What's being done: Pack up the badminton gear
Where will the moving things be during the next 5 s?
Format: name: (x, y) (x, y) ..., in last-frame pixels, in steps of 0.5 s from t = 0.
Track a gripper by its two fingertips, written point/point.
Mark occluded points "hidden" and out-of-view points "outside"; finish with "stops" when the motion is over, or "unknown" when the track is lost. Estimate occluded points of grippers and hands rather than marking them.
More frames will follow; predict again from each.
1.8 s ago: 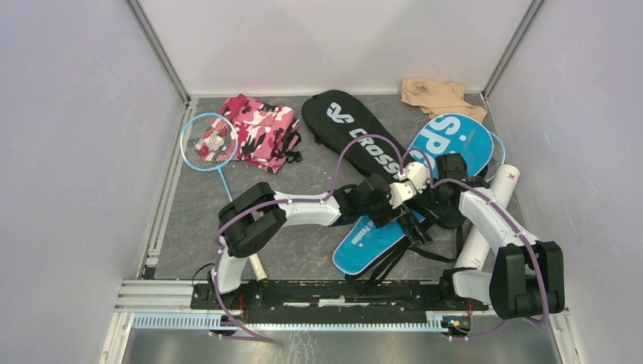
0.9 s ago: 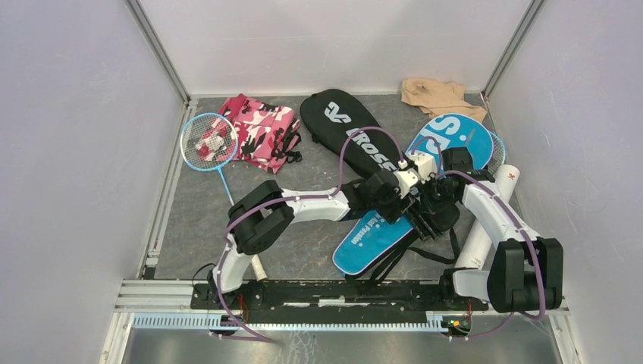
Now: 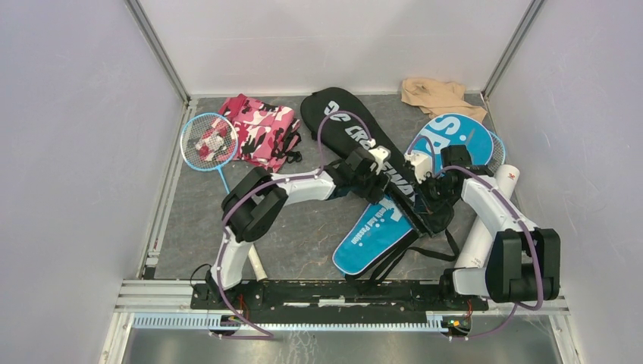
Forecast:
black Crossway racket bag: (370, 156) (367, 156) (365, 156) (364, 156) (362, 156) (350, 157) (348, 156) (349, 154) (350, 154) (348, 157) (343, 163)
robot's left gripper: (364, 184)/(382, 196) (351, 174)/(369, 177) (359, 181)/(368, 178) (366, 182)/(371, 179) (364, 184)/(364, 184) (356, 169)/(356, 169) (351, 164)/(351, 164) (341, 163)/(341, 163) (348, 152)/(348, 152) (347, 163)/(347, 163) (344, 176)/(344, 176)
robot's right gripper: (414, 210)/(414, 210) (407, 211)/(407, 211) (403, 210)/(403, 210) (402, 211)/(402, 211) (403, 209)/(403, 209) (404, 200)/(404, 200) (405, 191)/(405, 191) (411, 186)/(411, 186) (404, 192)/(404, 192) (405, 194)/(405, 194) (399, 201)/(399, 201)

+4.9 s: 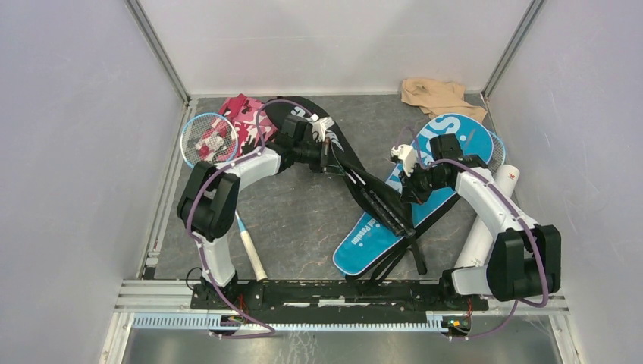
robot's right gripper: (400, 199)/(400, 199) (390, 204)/(394, 196) (381, 198)/(385, 187) (376, 206)/(379, 195) (380, 204)/(384, 189) (379, 220)/(381, 205) (379, 221)/(382, 207) (383, 215)/(387, 204) (384, 219)/(388, 206) (383, 223)/(388, 210) (382, 220)/(384, 215)

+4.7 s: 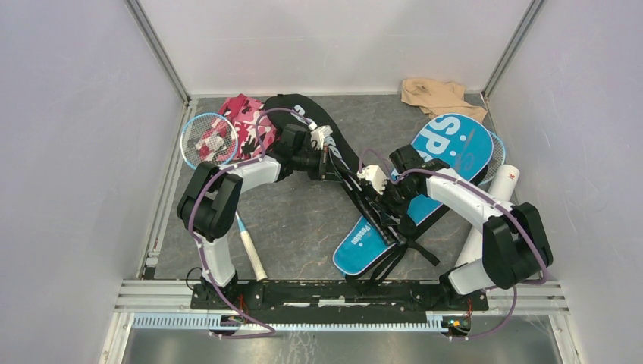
robot's right gripper: (382, 223)/(387, 210) (381, 215)/(382, 214) (377, 212)/(379, 208) (375, 215)/(380, 205) (375, 214)/(376, 210) (372, 209)/(372, 209) (369, 215)/(373, 206) (367, 213)/(370, 207) (364, 209)/(367, 204) (363, 206)/(366, 201) (370, 196)/(377, 184)

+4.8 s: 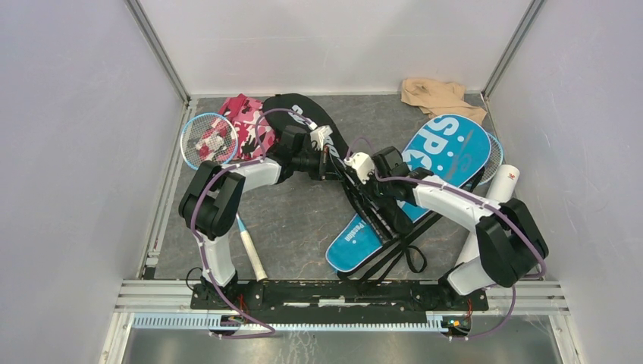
black Crossway racket bag: (338, 163) (340, 163) (342, 162) (347, 152) (349, 146) (352, 149) (356, 152) (360, 153) (359, 156) (360, 159) (360, 162)
robot's left gripper: (344, 180)/(344, 180) (348, 181)/(348, 181) (348, 181)/(348, 181) (345, 162)/(345, 162) (341, 155)/(341, 155) (338, 164)/(338, 164) (331, 158)/(331, 158) (346, 162)/(346, 162) (363, 157)/(363, 157) (361, 167)/(361, 167) (362, 167)/(362, 167)
robot's right gripper: (366, 202)/(370, 197) (374, 194)/(383, 177) (384, 199)/(395, 181) (388, 174)/(388, 174) (388, 175)/(388, 175) (389, 181)/(389, 181) (399, 182)/(399, 182) (390, 187)/(390, 187) (384, 188)/(384, 188) (384, 187)/(388, 179) (398, 202)/(409, 175)

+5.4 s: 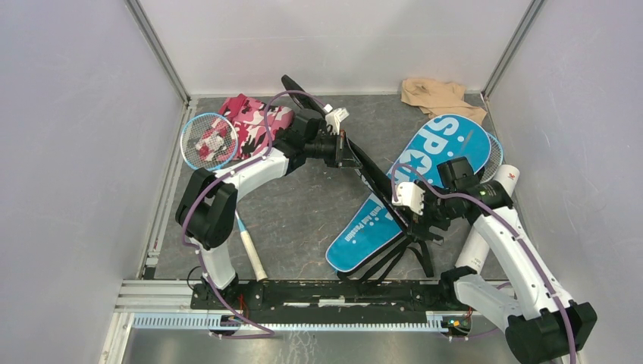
black Crossway racket bag: (360, 160) (360, 160) (359, 159) (359, 157) (359, 156) (361, 156) (359, 159) (353, 166) (348, 171) stops
robot's left gripper: (362, 165)/(362, 165) (362, 165)/(362, 165) (361, 164)/(361, 164) (362, 165)/(362, 165) (363, 161)/(363, 161) (363, 159)/(363, 159) (364, 160)/(364, 160) (361, 168)/(361, 168) (357, 177)/(365, 178) (344, 170)/(356, 174) (336, 165)/(349, 168)
robot's right gripper: (419, 237)/(423, 206) (417, 241)/(420, 212) (413, 229)/(418, 202) (418, 225)/(423, 196) (417, 218)/(423, 188) (420, 223)/(424, 193) (401, 208)/(412, 180) (384, 174)/(405, 155) (380, 159)/(402, 149) (365, 159)/(384, 154) (359, 163)/(371, 160)

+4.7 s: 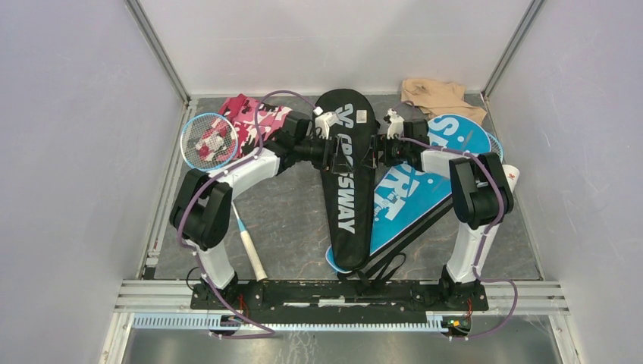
black Crossway racket bag: (348, 171) (345, 171) (356, 157) (369, 149) (366, 143) (358, 163) (357, 184) (357, 187) (358, 189) (359, 194) (362, 195)
robot's left gripper: (341, 166)/(353, 170) (334, 164)/(346, 167) (312, 144)/(325, 145) (293, 116)/(307, 118) (289, 107)/(303, 114) (282, 100)/(294, 123) (305, 141)/(309, 167) (314, 167)/(315, 186) (302, 177)/(303, 185) (305, 185)/(305, 189) (310, 184)/(310, 188)
robot's right gripper: (363, 162)/(379, 159) (360, 162)/(366, 161) (365, 138)/(365, 138) (375, 127)/(375, 127) (374, 120)/(374, 120) (366, 148)/(366, 148) (368, 170)/(368, 170) (370, 175)/(370, 175) (373, 180)/(373, 180) (351, 183)/(355, 162) (326, 188)/(326, 171)

